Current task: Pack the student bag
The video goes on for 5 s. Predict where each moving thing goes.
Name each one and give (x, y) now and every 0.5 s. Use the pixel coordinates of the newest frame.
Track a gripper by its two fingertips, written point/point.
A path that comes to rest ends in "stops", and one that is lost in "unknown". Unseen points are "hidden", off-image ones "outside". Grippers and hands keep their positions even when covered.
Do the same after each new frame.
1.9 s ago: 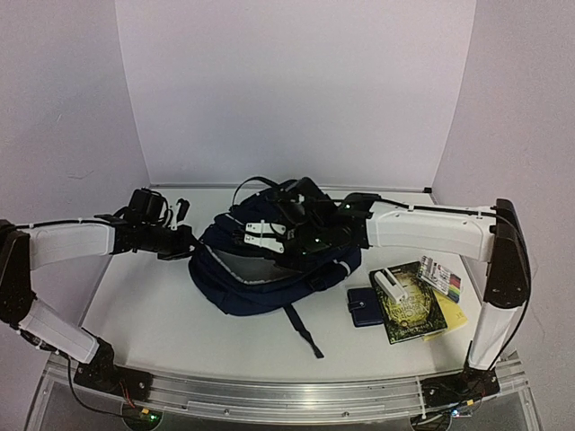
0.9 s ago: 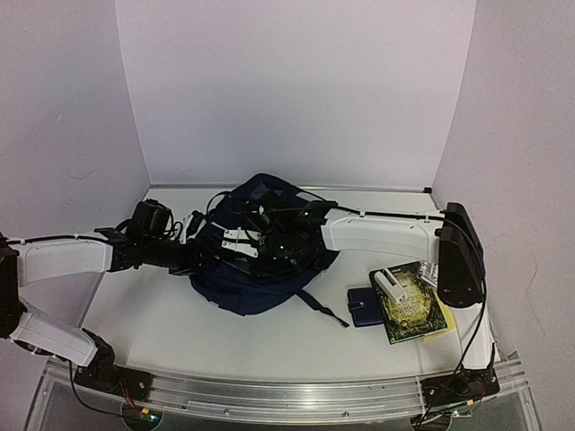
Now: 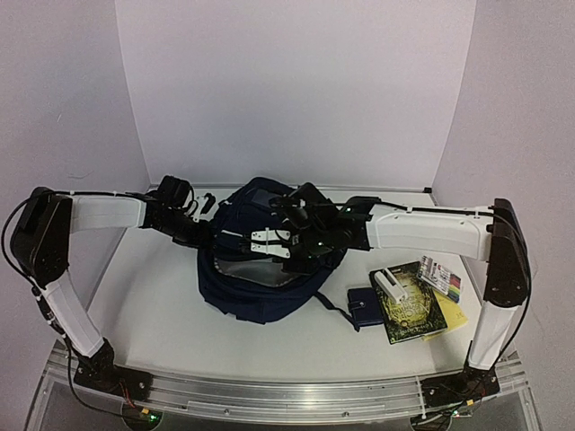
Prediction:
dark green and gold book: (408, 302) (408, 302) (408, 302) (408, 302) (408, 302) (405, 302) (374, 295) (365, 293) (365, 293) (364, 293) (359, 291)
yellow book: (428, 304) (428, 304) (428, 304) (428, 304) (428, 304) (426, 304) (391, 290) (381, 286) stops
white stapler: (391, 286) (391, 286) (391, 286) (391, 286) (391, 286) (391, 285) (357, 285) (348, 285) (348, 285) (347, 284) (342, 283)
pack of colored markers: (439, 278) (439, 278) (439, 278) (439, 278) (439, 278) (435, 279) (388, 261) (375, 256) stops
navy wallet: (366, 306) (366, 306) (366, 306) (366, 306) (366, 306) (362, 307) (342, 317) (336, 320) (336, 320) hidden (334, 320)
left gripper: (215, 239)/(214, 242) (215, 211)/(212, 215) (225, 216)/(223, 221) (235, 222)/(234, 227) (250, 238)/(247, 244) (258, 248)/(256, 254) (260, 249)/(257, 255) (282, 266)/(278, 273) (344, 324)/(341, 330) (373, 332)/(370, 352) (370, 322)/(368, 338)
right gripper: (282, 266)/(286, 269) (278, 251)/(281, 255) (330, 247)/(335, 250) (383, 243)/(388, 246) (435, 286)/(439, 287) (444, 311)/(447, 311) (397, 283)/(400, 284) (398, 278)/(402, 279) (396, 290)/(401, 290) (394, 295)/(398, 295) (388, 299)/(393, 299)

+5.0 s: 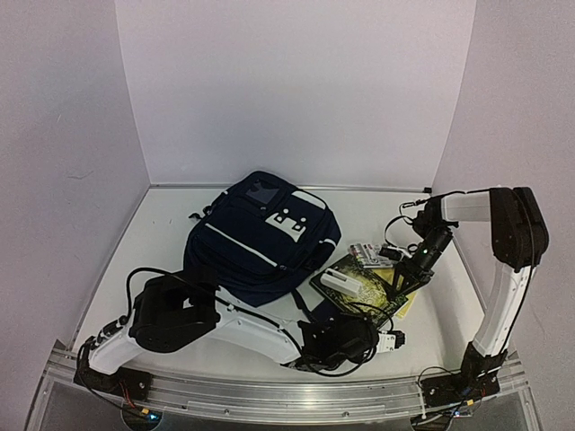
dark green and gold book: (358, 291) (356, 282) (357, 274) (335, 244) (335, 233) (333, 227) (332, 221) (333, 190) (319, 178) (303, 186) (292, 191)
white stapler: (341, 283) (334, 273) (334, 270) (331, 270) (330, 270) hidden hidden (330, 270) stops
left gripper: (370, 321)/(368, 337) (363, 304)/(364, 315) (347, 286)/(350, 293) (323, 235)/(319, 234) (311, 214)/(306, 212) (297, 200)/(294, 203) (282, 185)/(282, 193) (258, 168)/(244, 191) (261, 159)/(250, 195) (275, 165)/(268, 197) (275, 181)/(270, 197)
right gripper: (388, 299)/(393, 299) (389, 267)/(393, 269) (396, 212)/(399, 216) (391, 203)/(394, 207) (382, 207)/(385, 212) (370, 214)/(373, 218) (357, 221)/(362, 225) (354, 194)/(358, 199) (338, 180)/(339, 186) (322, 186)/(322, 192) (313, 192)/(313, 199)

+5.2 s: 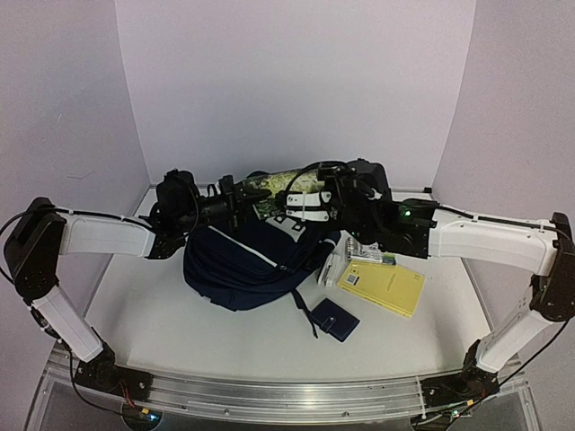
dark green and gold book: (287, 192) (224, 206) (156, 222) (139, 226) (132, 229) (130, 231) (129, 232) (132, 236) (156, 245) (190, 246) (220, 237)
left gripper: (271, 192)/(270, 198) (210, 208)/(208, 215) (145, 225)/(142, 233) (128, 230)/(125, 239) (122, 234)/(120, 242) (119, 236)/(117, 244) (119, 238)/(116, 246) (121, 242)/(118, 250) (140, 252)/(137, 259) (173, 253)/(171, 259) (208, 241)/(206, 247)
right gripper: (310, 193)/(310, 201) (265, 235)/(268, 241) (217, 279)/(222, 283) (211, 282)/(216, 285) (213, 283)/(218, 286) (211, 271)/(217, 274) (210, 259)/(215, 263) (217, 267)/(221, 271) (237, 223)/(241, 226) (249, 195)/(252, 198) (246, 196)/(249, 200)

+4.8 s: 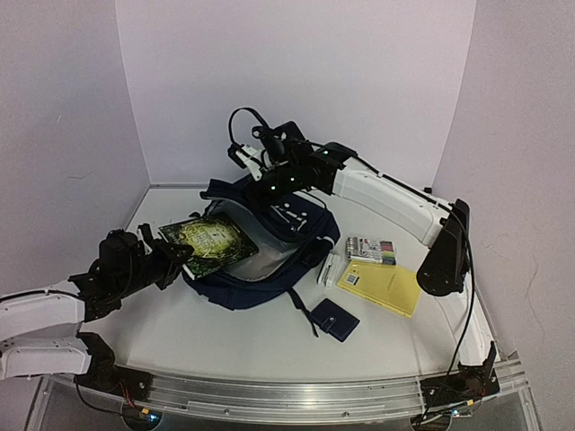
navy backpack: (261, 244) (270, 235) (263, 242) (258, 245) (254, 249) (250, 251) stops
dark green and gold book: (208, 244) (233, 228) (230, 225) (232, 230) (235, 236) (238, 241) (245, 244) (246, 248) hidden hidden hidden
left gripper: (193, 250)/(190, 256) (225, 231)/(223, 237) (224, 225)/(221, 231) (224, 232)/(221, 238) (224, 239)/(221, 245) (226, 244)/(223, 250) (236, 240)/(234, 247) (226, 235)/(228, 243) (204, 228)/(201, 242) (222, 219)/(214, 235) (297, 231)/(294, 238)
right gripper: (247, 196)/(251, 199) (244, 197)/(248, 200) (233, 203)/(236, 206) (231, 199)/(234, 203) (229, 196)/(232, 199) (227, 193)/(230, 197) (223, 194)/(227, 198) (226, 194)/(229, 197) (227, 209)/(233, 212) (274, 218)/(279, 221) (381, 228)/(385, 231)

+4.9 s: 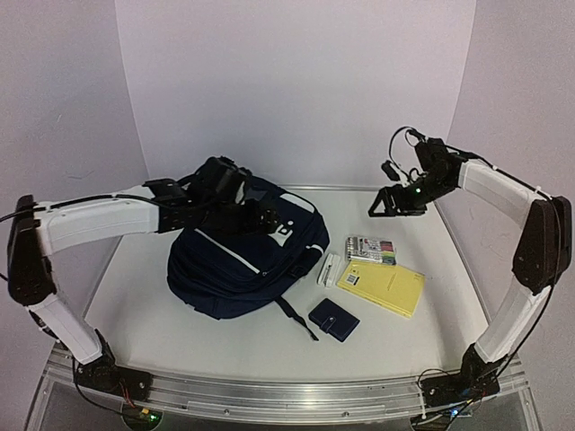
yellow book: (382, 286) (382, 286) (381, 287) (381, 287) (379, 286) (372, 281) (358, 281) (353, 286) (348, 291) (346, 295) (348, 296)
white stapler: (330, 270) (330, 270) hidden hidden hidden hidden hidden hidden hidden (312, 255) (312, 255)
navy wallet: (334, 320) (334, 320) (334, 320) (334, 320) (334, 320) (333, 320) (328, 321) (326, 322) stops
left gripper: (279, 218)/(276, 226) (343, 263)/(340, 269) (354, 278)/(351, 283) (366, 292)/(362, 297) (374, 303)/(370, 308) (369, 303)/(365, 308) (352, 303)/(347, 308) (331, 301)/(326, 306) (311, 299)/(305, 305) (310, 296)/(305, 303) (340, 295)/(335, 301)
right gripper: (368, 213)/(373, 216) (412, 265)/(416, 268) (409, 270)/(412, 273) (405, 275)/(409, 278) (402, 278)/(405, 280) (395, 276)/(398, 279) (378, 276)/(383, 278) (361, 268)/(366, 271) (344, 261)/(349, 263) (343, 266)/(348, 269) (366, 292)/(370, 294)

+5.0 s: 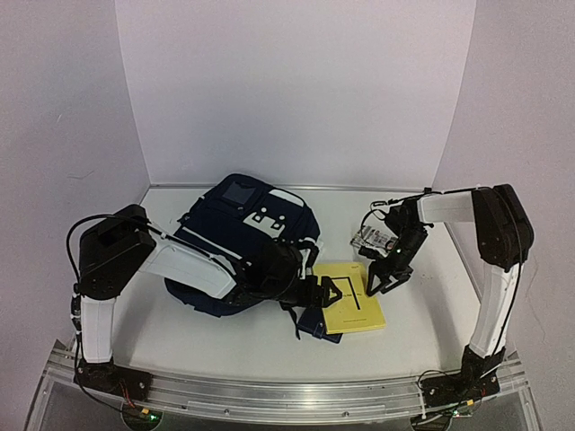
yellow book: (349, 296) (347, 296) (341, 300) (334, 304) (327, 308) (324, 304) (326, 246) (314, 230) (312, 229) (302, 235) (212, 209)
left gripper: (342, 295)/(337, 301) (340, 290)/(335, 297) (335, 293)/(329, 299) (328, 297)/(323, 302) (323, 301)/(317, 304) (316, 296)/(309, 302) (272, 235)/(269, 244) (265, 235)/(263, 242) (276, 237)/(272, 242) (275, 243)/(271, 248) (197, 219)/(195, 225)
right gripper: (367, 294)/(371, 295) (361, 292)/(365, 295) (361, 290)/(366, 293) (364, 288)/(369, 292) (366, 286)/(371, 290) (361, 282)/(366, 286) (363, 232)/(368, 235) (356, 216)/(360, 221) (355, 215)/(359, 220) (348, 214)/(353, 221) (311, 198)/(316, 204)

